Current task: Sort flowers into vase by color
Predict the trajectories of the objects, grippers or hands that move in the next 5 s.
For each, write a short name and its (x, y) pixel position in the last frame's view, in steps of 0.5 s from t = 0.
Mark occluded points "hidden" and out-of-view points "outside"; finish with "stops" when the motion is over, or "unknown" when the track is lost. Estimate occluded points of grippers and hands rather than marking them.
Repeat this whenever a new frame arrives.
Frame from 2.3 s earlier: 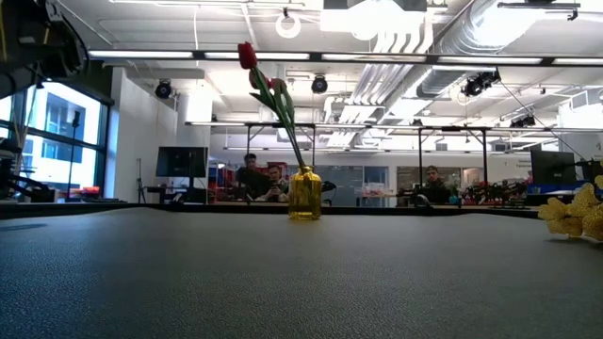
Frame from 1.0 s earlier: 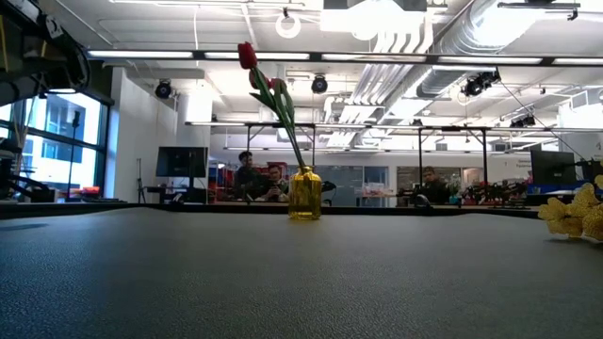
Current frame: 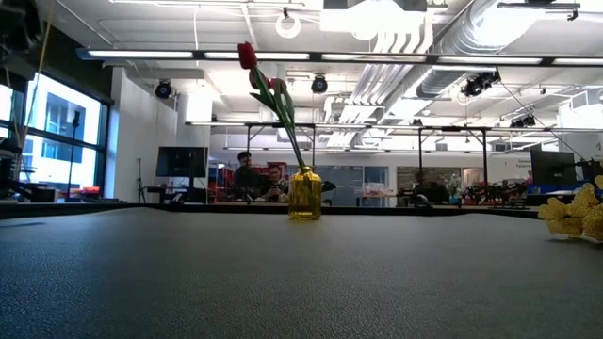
yellow flower bunch: (579, 215) (579, 215) (579, 215) (578, 215) (516, 114) hidden hidden hidden hidden hidden hidden

